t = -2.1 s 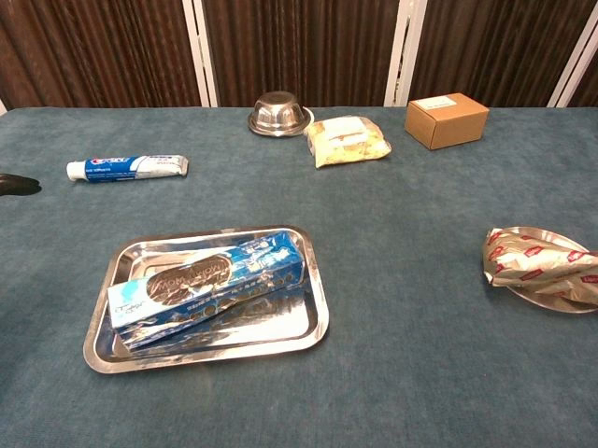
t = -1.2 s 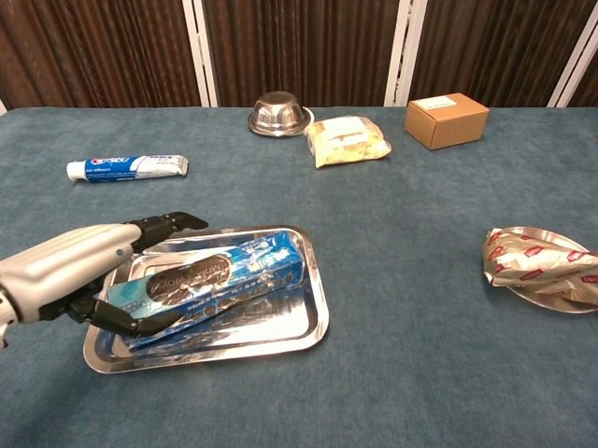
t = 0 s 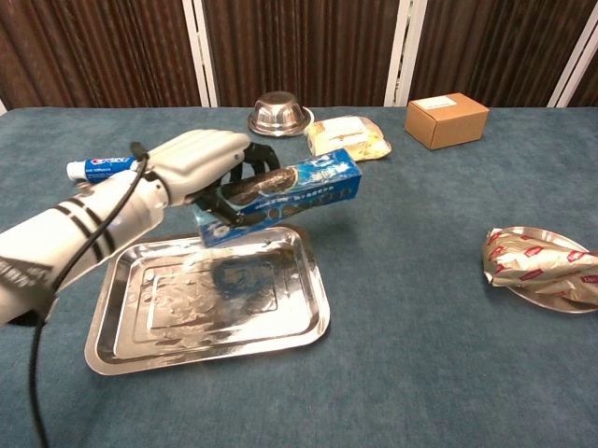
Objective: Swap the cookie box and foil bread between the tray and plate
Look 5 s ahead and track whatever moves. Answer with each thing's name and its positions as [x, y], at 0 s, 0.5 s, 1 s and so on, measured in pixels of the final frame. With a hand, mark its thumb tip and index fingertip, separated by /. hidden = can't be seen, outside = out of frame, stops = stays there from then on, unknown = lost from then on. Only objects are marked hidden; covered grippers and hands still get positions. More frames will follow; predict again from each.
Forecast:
blue cookie box: [278, 196] [344, 188] [352, 185] [320, 188] stops
gold foil-wrapped bread: [548, 267] [548, 267] [548, 267] [548, 267] [548, 267] [548, 267] [547, 263] [503, 255] [442, 321] stops
left robot hand: [264, 216]/[278, 174] [333, 202]/[347, 163] [340, 200]/[370, 132] [333, 201]/[363, 134] [285, 222]/[329, 137] [142, 231]/[181, 144] [94, 230]/[129, 146] [83, 222]/[115, 140] [70, 217]/[99, 137] [60, 215]/[86, 136] [32, 209]/[57, 134]
right robot hand: outside outside outside outside outside [590, 293]/[565, 245] [569, 287]/[568, 252] [520, 277]/[511, 230] [464, 321]/[398, 217] [495, 233]/[435, 131] [370, 213]/[323, 138]

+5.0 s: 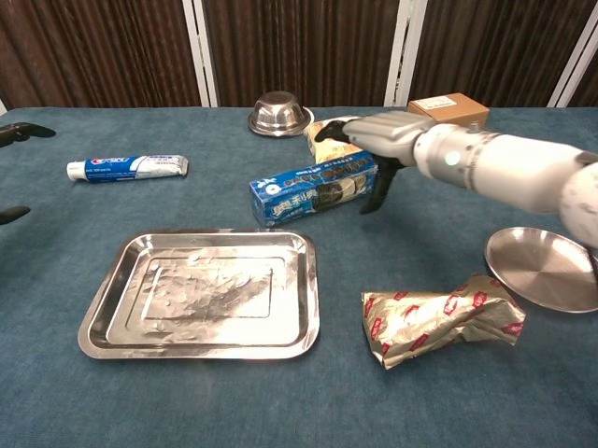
blue cookie box: [318, 189] [322, 181] [346, 161] [461, 154] [551, 243] [540, 238] stops
gold foil-wrapped bread: [442, 321] [442, 321] [442, 321] [442, 321] [442, 321] [442, 321] [442, 321] [442, 321] [442, 321] [444, 309] [408, 256]
left robot hand: [30, 209]/[55, 133] [17, 203]/[43, 129] [17, 202]/[44, 127] [30, 212]/[63, 132] [38, 235]/[79, 153] [46, 245]/[90, 157] [126, 281]/[186, 173] [329, 331]/[391, 211] [440, 375]/[497, 263] [418, 356]/[465, 270] [384, 287]/[406, 228]
right robot hand: [361, 212]/[315, 139] [320, 198]/[297, 146] [331, 165]/[330, 139] [441, 161]/[436, 127] [550, 249]/[540, 221] [570, 258]/[521, 174] [596, 205]/[582, 113] outside outside outside outside

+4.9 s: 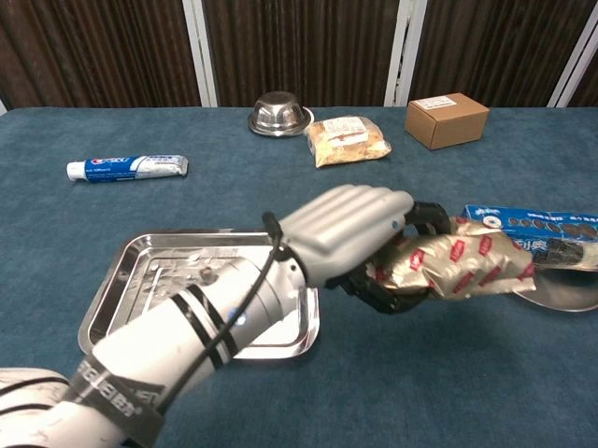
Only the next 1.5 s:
gold foil-wrapped bread: [452, 261] [231, 232] [215, 272] [218, 283]
left robot hand: [427, 293]/[448, 233] [214, 261]/[236, 207] [159, 280]/[197, 194] [50, 247]/[86, 141]

